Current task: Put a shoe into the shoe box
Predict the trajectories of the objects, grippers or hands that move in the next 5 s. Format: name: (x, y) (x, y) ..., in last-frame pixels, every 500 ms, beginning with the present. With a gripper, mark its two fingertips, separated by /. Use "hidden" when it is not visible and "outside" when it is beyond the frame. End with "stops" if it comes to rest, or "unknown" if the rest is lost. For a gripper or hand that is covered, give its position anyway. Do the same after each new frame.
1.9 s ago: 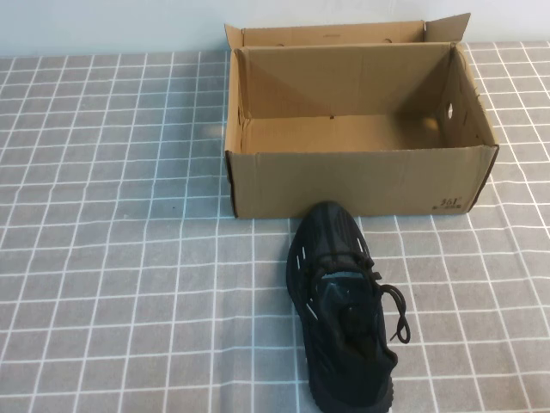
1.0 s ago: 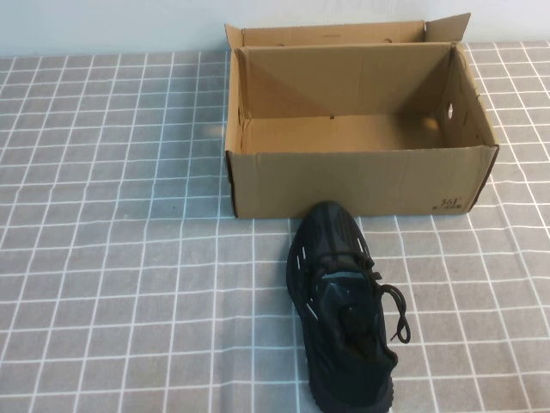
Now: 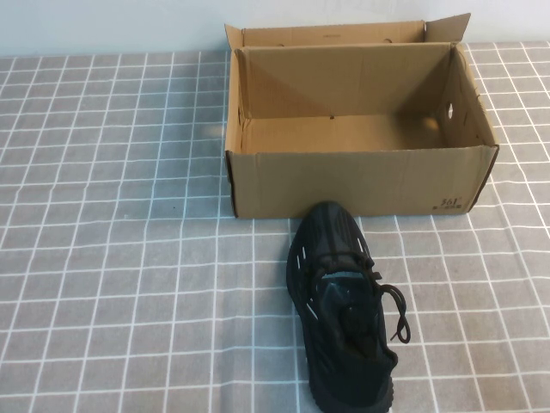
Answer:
black sneaker: (341, 308) (341, 308) (341, 308) (341, 308) (341, 308) (341, 308) (341, 308) (341, 308) (346, 306) (367, 297) (389, 288)
robot's right gripper: outside outside (499, 291)/(499, 291) (338, 306)/(338, 306) (356, 338)/(363, 293) (342, 292)/(347, 251) (335, 281)/(341, 241) (339, 293)/(343, 255) (335, 280)/(338, 252) (339, 270)/(339, 269) (382, 230)/(382, 229)

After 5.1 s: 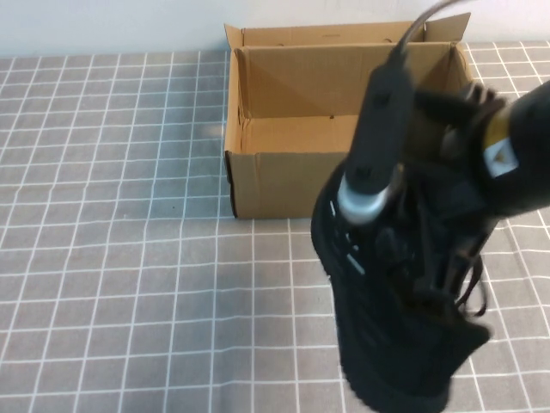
black sneaker: (394, 286) (389, 281) (384, 275) (352, 282) (313, 232) (307, 170) (313, 142) (314, 141) (318, 132) (331, 124) (340, 128)
robot's left gripper: outside outside outside outside outside (135, 153)/(135, 153) (298, 124)/(298, 124) (297, 123)/(348, 174) (276, 127)/(329, 166) (283, 129)/(305, 145) (290, 133)/(292, 134)
robot's right gripper: (392, 219)/(392, 217) (389, 187)/(390, 185) (379, 191)/(379, 189) (348, 203)/(349, 201) (305, 161)/(306, 159) (312, 86)/(312, 85) (334, 66)/(335, 66) (333, 68)/(334, 68) (324, 70)/(324, 69) (322, 70)/(323, 69) (327, 75)/(328, 74)

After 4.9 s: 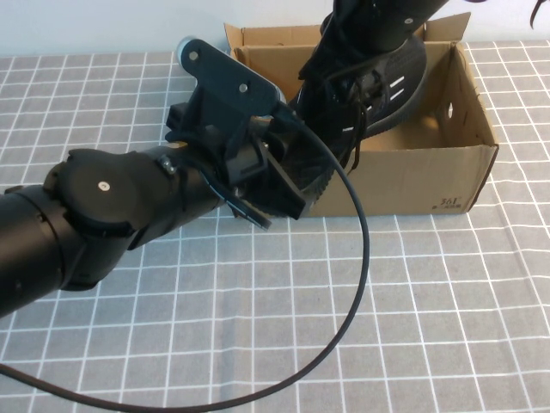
black sneaker: (339, 123) (344, 146) (334, 96) (335, 73) (350, 90) (352, 106) (352, 107) (346, 117) (341, 124) stops
robot's left gripper: (290, 133)/(293, 135) (293, 133)/(294, 134) (270, 57)/(271, 58) (301, 45)/(301, 45) (313, 65)/(313, 66) (311, 81)/(312, 82) (314, 84)/(314, 84) (304, 74)/(312, 83) (293, 61)/(310, 74) (283, 13)/(283, 14) outside
robot's right gripper: (326, 73)/(326, 72) (321, 85)/(338, 71) (362, 17)/(366, 14) (403, 21)/(403, 21) (408, 22)/(408, 22) (400, 25)/(400, 25) (396, 27)/(396, 27) (391, 29)/(391, 29) (389, 30)/(390, 30) (404, 11)/(404, 11) (544, 104)/(544, 104)

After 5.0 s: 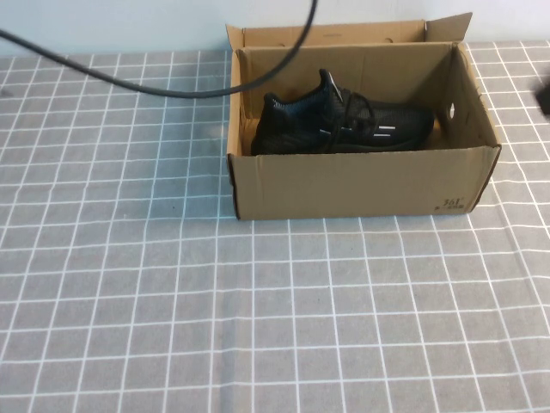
robot's left gripper: outside (85, 68)/(85, 68) outside (16, 311)/(16, 311) (17, 312)/(17, 312) (18, 313)/(18, 313) (19, 314)/(19, 314) (19, 314)/(19, 314) (19, 314)/(19, 314) (14, 311)/(14, 311) outside
robot's right gripper: (544, 104)/(544, 104) outside outside outside outside outside outside outside stops

